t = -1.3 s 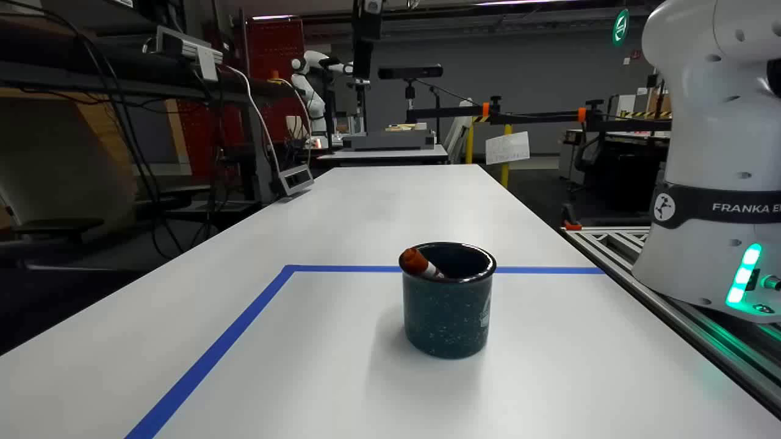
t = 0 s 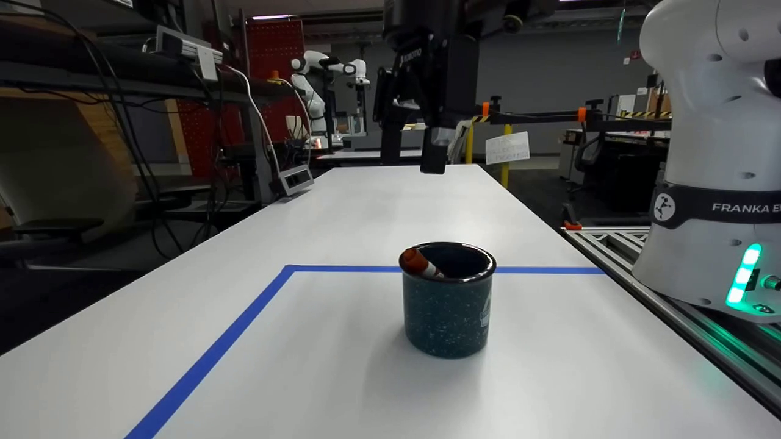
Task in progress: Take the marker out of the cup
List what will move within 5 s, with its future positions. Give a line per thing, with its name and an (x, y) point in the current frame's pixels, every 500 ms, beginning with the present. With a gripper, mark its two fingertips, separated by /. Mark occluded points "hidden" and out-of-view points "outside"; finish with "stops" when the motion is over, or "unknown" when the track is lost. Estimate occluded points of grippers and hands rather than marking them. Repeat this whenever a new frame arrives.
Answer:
brown and white marker: (441, 282) (441, 282) (441, 282) (441, 282) (441, 282) (441, 283) (439, 282) (454, 271) (439, 236) (415, 195) (400, 223)
dark green speckled cup: (448, 299) (448, 299) (448, 299) (448, 299) (448, 299) (448, 301) (449, 301) (458, 298) (464, 296) (469, 294) (470, 294)
gripper: (390, 165)/(430, 174) (393, 187)/(435, 200) (398, 221)/(445, 240) (402, 244)/(439, 261) (402, 256)/(432, 271) (401, 257)/(427, 271) (405, 263)/(416, 269) (418, 258)/(429, 264) (426, 180)/(437, 182) (393, 156)/(399, 158) (374, 204)/(380, 208)

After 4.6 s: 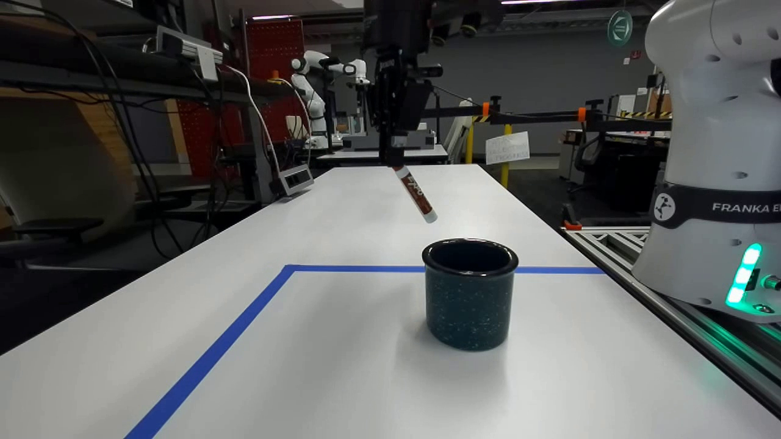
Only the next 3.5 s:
brown and white marker: (410, 187) (398, 232) (385, 257) (380, 273) (370, 279) (357, 266) (347, 250) (339, 237)
gripper: (388, 164)/(394, 166) (373, 213)/(379, 218) (358, 242)/(363, 247) (347, 268)/(351, 275) (337, 272)/(348, 287) (368, 229)/(389, 251) (398, 179)/(393, 191) (403, 171)/(389, 183)

